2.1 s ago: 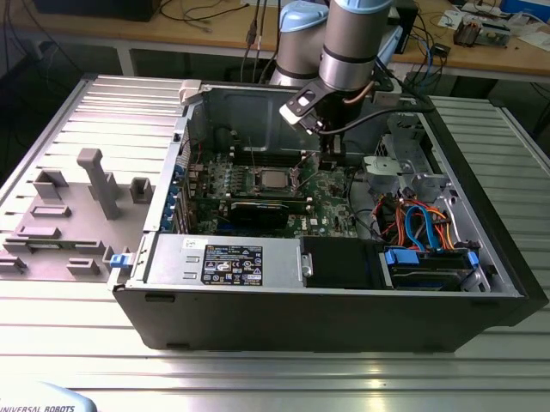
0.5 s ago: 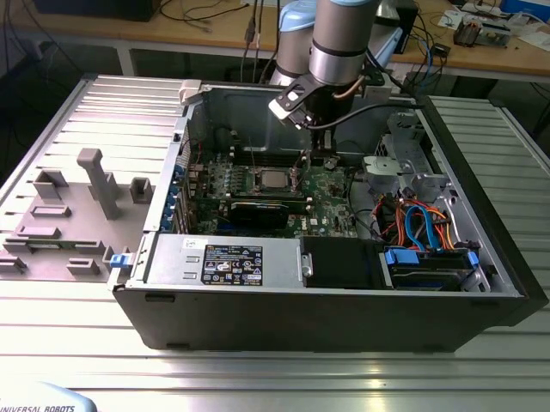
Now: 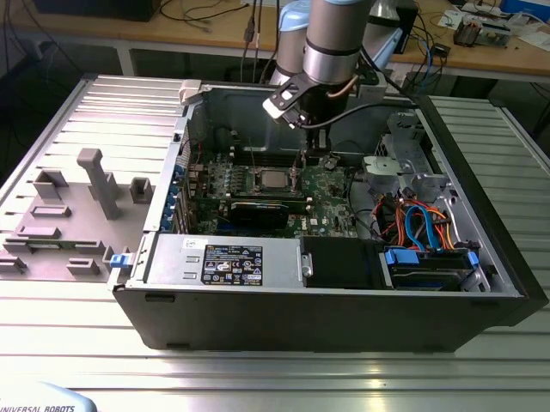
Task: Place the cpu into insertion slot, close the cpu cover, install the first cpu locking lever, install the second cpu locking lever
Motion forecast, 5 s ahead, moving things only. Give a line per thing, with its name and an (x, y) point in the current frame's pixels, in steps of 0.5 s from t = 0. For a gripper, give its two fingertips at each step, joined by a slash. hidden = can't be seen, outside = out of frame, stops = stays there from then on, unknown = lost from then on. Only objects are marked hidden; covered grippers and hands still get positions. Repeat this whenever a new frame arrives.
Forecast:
metal CPU socket cover: (297, 169) (293, 168) (276, 178) stops
gripper: (312, 164)/(312, 164) (305, 164)/(305, 163) (298, 163)/(298, 163) (292, 163)/(292, 163) (289, 163)/(289, 163) (287, 163)/(287, 163) (286, 163)/(286, 163) (286, 163)/(286, 163) (281, 163)/(281, 163) (276, 166)/(276, 165) (273, 168)/(273, 168)

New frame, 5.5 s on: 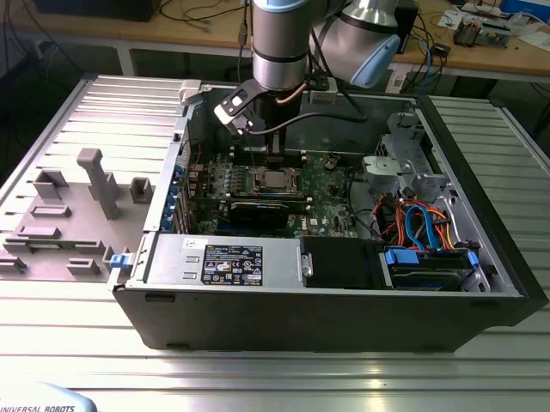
gripper: (273, 168)/(273, 168) (271, 168)/(271, 168) (271, 168)/(271, 168) (270, 168)/(270, 168) (268, 168)/(268, 168) (263, 168)/(263, 168) (263, 173)/(263, 173) (262, 178)/(262, 177) stops

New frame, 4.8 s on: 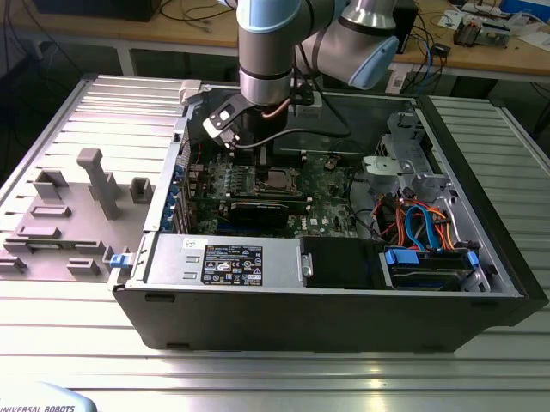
gripper: (262, 177)/(262, 177) (267, 178)/(267, 177) (270, 178)/(270, 178) (271, 178)/(271, 178) (271, 178)/(271, 178) (271, 177)/(271, 177) (271, 172)/(271, 171) (272, 165)/(272, 165) (272, 159)/(272, 159) stops

